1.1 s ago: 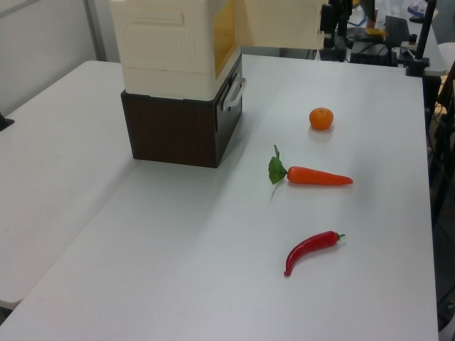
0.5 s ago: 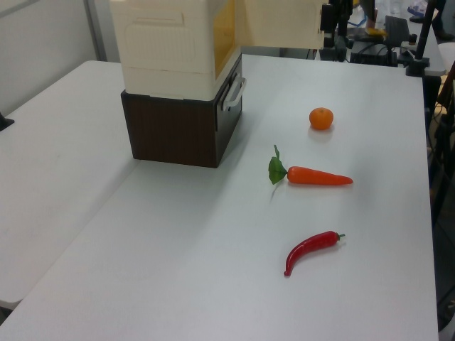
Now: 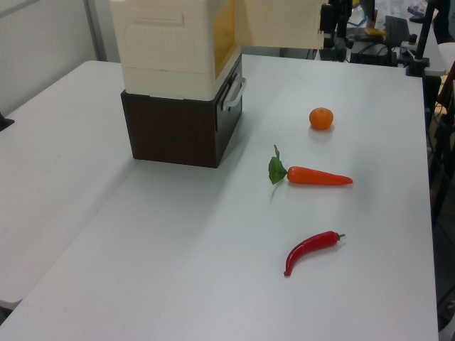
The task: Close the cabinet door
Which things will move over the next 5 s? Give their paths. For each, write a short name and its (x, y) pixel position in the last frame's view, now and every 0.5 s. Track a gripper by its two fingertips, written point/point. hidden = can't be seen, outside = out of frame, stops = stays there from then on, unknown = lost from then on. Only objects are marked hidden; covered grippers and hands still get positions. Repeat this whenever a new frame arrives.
cream cabinet door: (282, 16) (282, 16) (282, 16) (282, 16) (282, 16) (282, 16) (281, 19) (273, 25) (259, 30) (242, 31) (229, 31)
gripper: (341, 40)/(329, 50) (337, 48)/(335, 50) (352, 40)/(352, 40) (378, 22)/(378, 22) (363, 11)/(363, 11) (326, 23)/(326, 23) (304, 29)/(305, 30) (291, 42)/(291, 42) (275, 52)/(276, 52) (249, 51)/(248, 51) (225, 54)/(225, 54)

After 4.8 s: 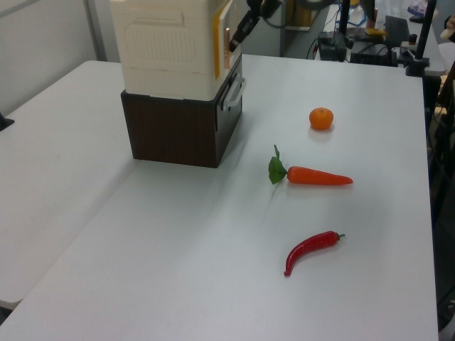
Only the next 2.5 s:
gripper: (232, 51)/(232, 51) (222, 54)/(222, 55) (234, 58)/(234, 58) (290, 68)/(289, 69) (321, 62)/(308, 72) (325, 55)/(309, 67)

